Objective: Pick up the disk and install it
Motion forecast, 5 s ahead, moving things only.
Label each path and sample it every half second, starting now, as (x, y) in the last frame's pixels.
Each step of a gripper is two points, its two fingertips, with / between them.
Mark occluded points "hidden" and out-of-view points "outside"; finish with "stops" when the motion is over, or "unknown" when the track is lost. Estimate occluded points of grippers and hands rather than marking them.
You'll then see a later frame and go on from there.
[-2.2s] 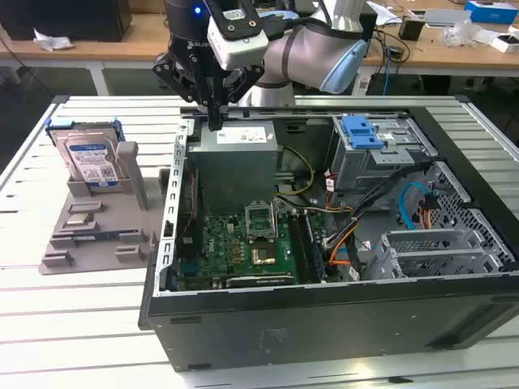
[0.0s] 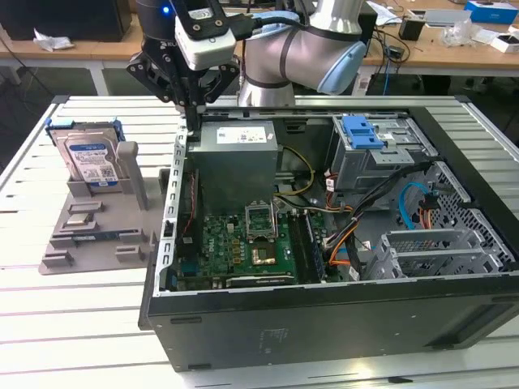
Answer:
black two-finger gripper: (191, 130)/(196, 130) (182, 130)/(188, 130) (174, 130)/(180, 130) (165, 131)/(172, 130) (157, 131)/(164, 130) (149, 131)/(156, 130) (141, 131)/(147, 130) (131, 131)/(138, 130) (122, 131)/(129, 130) (113, 131)/(119, 130) (101, 132)/(107, 130)

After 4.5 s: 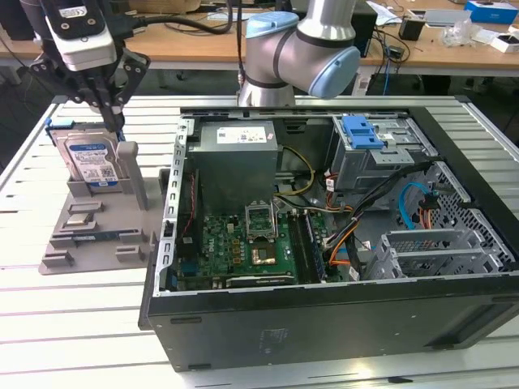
black two-finger gripper: (113, 131)/(119, 130) (101, 132)/(107, 130) (89, 132)/(95, 130) (78, 132)/(85, 130) (71, 131)/(78, 130) (65, 131)/(71, 129) (58, 130)/(64, 129) (50, 130)/(57, 128) (43, 129)/(49, 127) (38, 128)/(45, 126) (34, 128)/(40, 127)

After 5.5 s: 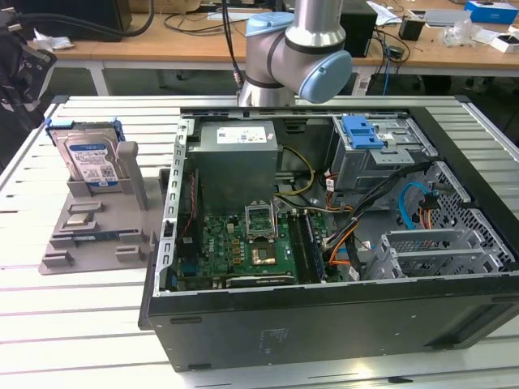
black two-finger gripper: (29, 129)/(36, 127) (22, 130)/(29, 128) (17, 130)/(24, 128) (16, 128)/(22, 126) (14, 126)/(21, 125) (14, 125)/(20, 123) (18, 124)/(24, 122) (21, 122)/(27, 120) (25, 121)/(31, 119) stops

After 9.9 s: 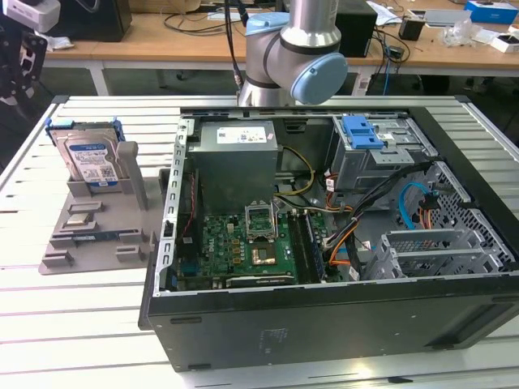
black two-finger gripper: (27, 121)/(32, 118) (27, 121)/(31, 118) (27, 121)/(30, 118) (26, 121)/(29, 118) (26, 121)/(29, 118) (25, 121)/(27, 118) (25, 121)/(27, 118) (24, 121)/(27, 118) (22, 124)/(30, 115) (21, 126)/(34, 111) (24, 124)/(37, 110)

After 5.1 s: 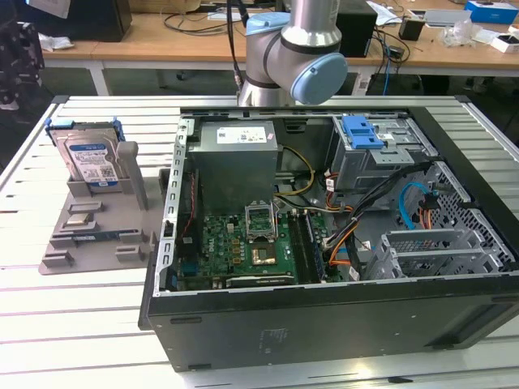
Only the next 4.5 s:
black two-finger gripper: (24, 124)/(38, 109) (32, 119)/(46, 104) (41, 114)/(54, 99) (49, 109)/(62, 94) (58, 104)/(70, 89) (61, 103)/(73, 88) (64, 103)/(75, 88) (66, 103)/(77, 88) (69, 103)/(80, 89) (71, 104)/(82, 90)

